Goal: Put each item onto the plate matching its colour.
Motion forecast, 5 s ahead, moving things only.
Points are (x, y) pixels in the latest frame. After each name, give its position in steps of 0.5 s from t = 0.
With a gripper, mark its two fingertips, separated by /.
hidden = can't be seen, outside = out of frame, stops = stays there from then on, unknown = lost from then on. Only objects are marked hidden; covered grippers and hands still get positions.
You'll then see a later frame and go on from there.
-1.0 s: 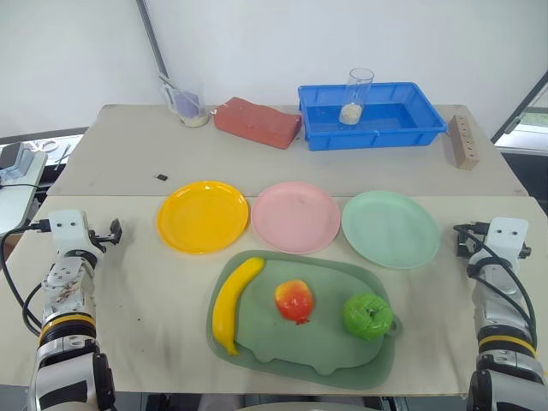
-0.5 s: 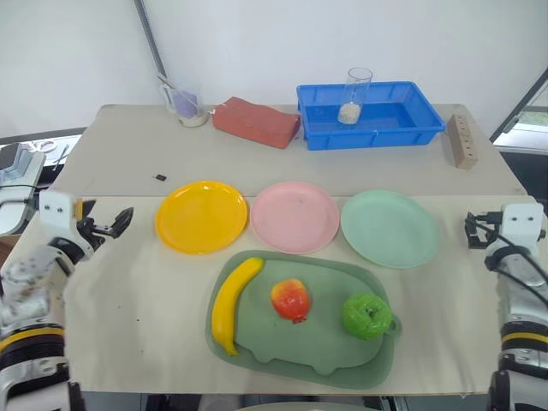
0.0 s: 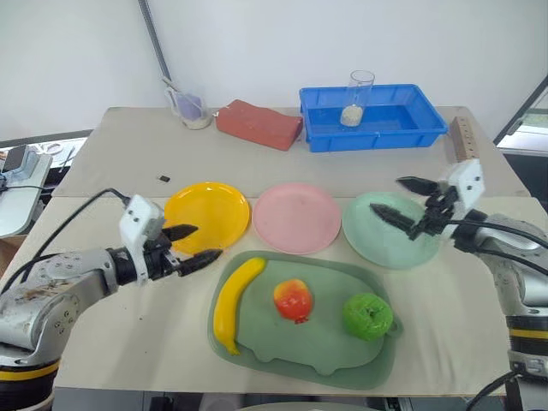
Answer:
yellow banana: (230, 302) (230, 302) (222, 300) (189, 226) (202, 215) (207, 214) stops
red-yellow pomegranate: (293, 301) (293, 301) (293, 301) (293, 301) (293, 301) (294, 300) (296, 300) (298, 300) (297, 288) (296, 262) (295, 236)
left gripper: (223, 251)/(198, 228) (252, 287)/(233, 261) (249, 285)/(237, 269) (208, 211)/(194, 201) (211, 194)/(194, 179) (224, 205)/(204, 179) (254, 250)/(244, 220) (284, 295)/(283, 262) (292, 302)/(295, 267) (287, 280)/(289, 240) (281, 258)/(283, 214)
right gripper: (370, 205)/(396, 180) (317, 262)/(324, 216) (304, 274)/(307, 223) (285, 239)/(297, 194) (273, 226)/(289, 184) (294, 242)/(307, 200) (312, 275)/(321, 228) (330, 307)/(334, 256) (341, 315)/(345, 265) (352, 312)/(355, 263) (362, 308)/(365, 261)

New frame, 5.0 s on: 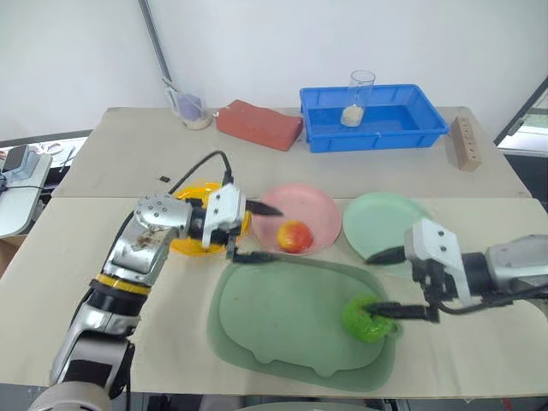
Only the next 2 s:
red-yellow pomegranate: (295, 236) (309, 236) stops
bumpy green fruit: (367, 318) (367, 318) (359, 310) (373, 274) (389, 230)
left gripper: (281, 258)/(283, 214) (285, 316)/(302, 263) (287, 324)/(305, 270) (293, 294)/(301, 244) (300, 256)/(296, 210)
right gripper: (362, 308)/(365, 261) (373, 340)/(367, 291) (360, 327)/(358, 288) (369, 283)/(378, 252) (378, 230)/(401, 208)

